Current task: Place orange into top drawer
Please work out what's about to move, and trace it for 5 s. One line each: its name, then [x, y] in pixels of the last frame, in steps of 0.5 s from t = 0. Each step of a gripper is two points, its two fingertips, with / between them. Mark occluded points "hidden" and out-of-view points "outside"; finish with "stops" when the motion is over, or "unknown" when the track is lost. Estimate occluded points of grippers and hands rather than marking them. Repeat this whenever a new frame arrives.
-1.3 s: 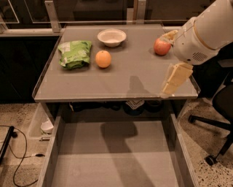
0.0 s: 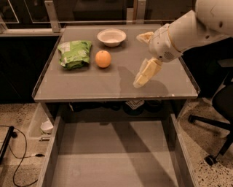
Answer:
orange: [103, 59] [103, 59] [103, 59] [103, 59] [103, 59] [103, 59] [103, 59] [103, 60] [103, 59] [104, 59] [112, 61]
robot gripper: [136, 85]/[137, 38] [121, 81]/[124, 39] [113, 79]/[116, 41] [108, 77]/[112, 42] [106, 76]/[109, 43] [103, 75]/[107, 45] [102, 72]/[105, 49] [101, 69]/[104, 51] [100, 67]/[104, 51] [102, 67]/[105, 51] [110, 70]/[112, 52]

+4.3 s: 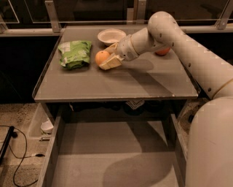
orange: [103, 59] [109, 60] [119, 62] [135, 82] [152, 101] [160, 114] [154, 115] [136, 136] [126, 150] [121, 153] [119, 153]
robot gripper: [100, 66]/[103, 51] [106, 69]/[109, 51] [116, 73]/[119, 52] [131, 93]/[135, 70] [146, 113]/[151, 88] [154, 127]/[159, 101] [148, 128]/[152, 102] [132, 148]/[136, 124] [122, 161]/[125, 139] [118, 163]/[121, 143] [116, 164]/[120, 143]

